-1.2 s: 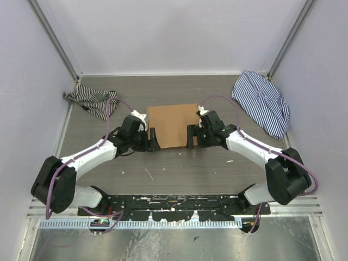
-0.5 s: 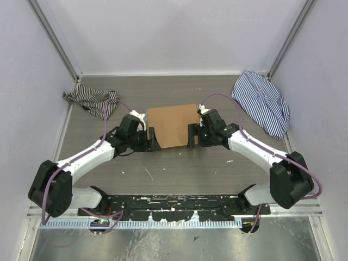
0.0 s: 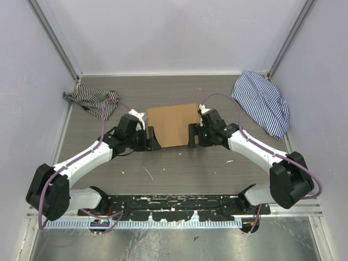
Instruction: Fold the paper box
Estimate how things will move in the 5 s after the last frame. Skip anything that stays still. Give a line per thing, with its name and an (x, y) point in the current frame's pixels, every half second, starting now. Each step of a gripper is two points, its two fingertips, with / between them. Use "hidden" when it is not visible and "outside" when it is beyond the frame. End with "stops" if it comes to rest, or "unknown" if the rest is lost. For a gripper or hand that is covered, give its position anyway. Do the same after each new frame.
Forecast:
brown cardboard box: (174, 126) (173, 126) (174, 125) (175, 123) (175, 123) (175, 123) (176, 122) (178, 128) (175, 136) (172, 142) (170, 146)
robot's left gripper: (150, 148)/(161, 147) (151, 150)/(161, 149) (149, 151)/(158, 151) (146, 151)/(153, 151) (147, 144)/(148, 144) (151, 144)/(152, 144) (153, 147)/(154, 147) (153, 149)/(153, 149) (152, 150)/(152, 150) (169, 159)/(170, 159) (188, 167)/(190, 168)
robot's right gripper: (189, 145)/(205, 143) (191, 146)/(204, 145) (192, 146)/(203, 145) (194, 147)/(205, 146) (191, 117)/(191, 117) (179, 95)/(179, 95) (173, 97)/(173, 97) (172, 107)/(172, 107) (170, 117)/(170, 116) (163, 123)/(163, 123) (183, 118)/(184, 117)

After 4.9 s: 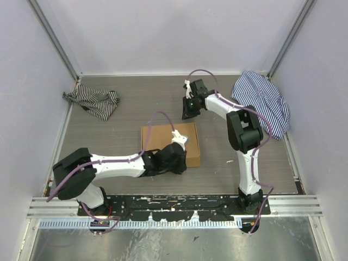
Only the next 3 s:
robot's left gripper: (184, 167)/(186, 167) (188, 169)/(190, 170) (189, 163)/(189, 163) (183, 163)/(190, 167) (173, 147)/(187, 153) (101, 140)/(119, 137) (101, 146)/(119, 146)
robot's right gripper: (182, 119)/(183, 119) (181, 126)/(182, 126) (174, 125)/(175, 125) (179, 122)/(181, 122) (193, 107)/(207, 107) (215, 125)/(235, 127) (214, 127)/(234, 130)

